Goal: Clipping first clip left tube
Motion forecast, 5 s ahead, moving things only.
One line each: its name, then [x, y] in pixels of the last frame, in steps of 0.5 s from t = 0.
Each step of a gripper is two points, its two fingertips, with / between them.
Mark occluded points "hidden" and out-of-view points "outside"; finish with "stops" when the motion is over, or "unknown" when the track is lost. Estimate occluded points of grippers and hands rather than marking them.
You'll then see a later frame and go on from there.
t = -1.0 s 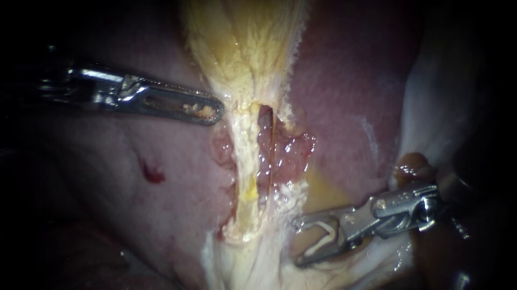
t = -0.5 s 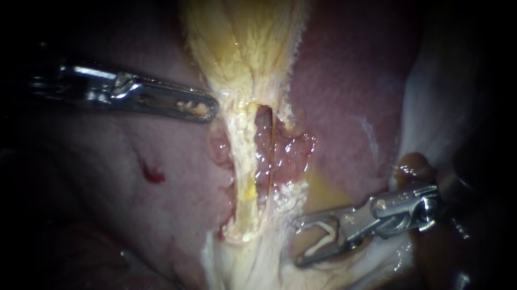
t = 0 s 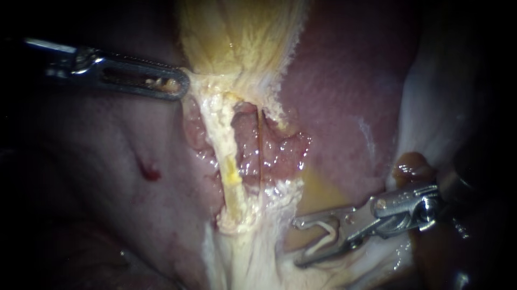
white surgical clip: [320, 240] [320, 238] [316, 219] [302, 206] [286, 195] [276, 187] [270, 192] [259, 195] [243, 202] [226, 211] [224, 216]
left gripper: [188, 82]/[187, 86] [187, 82]/[185, 86] [187, 84]/[186, 88] [188, 84]/[186, 88] [189, 85]/[187, 89] [189, 85]/[187, 89] [189, 85]/[187, 89] [190, 85]/[188, 89] [192, 85]/[191, 89] [197, 85]/[195, 89] [198, 86]/[197, 90]
right gripper: [294, 223]/[296, 264] [294, 222]/[296, 263] [289, 201]/[292, 245] [277, 188]/[278, 232] [263, 177]/[262, 221] [252, 168]/[247, 213] [244, 173]/[242, 217] [233, 176]/[229, 220] [216, 183]/[213, 228] [195, 194]/[201, 237] [192, 199]/[199, 242]

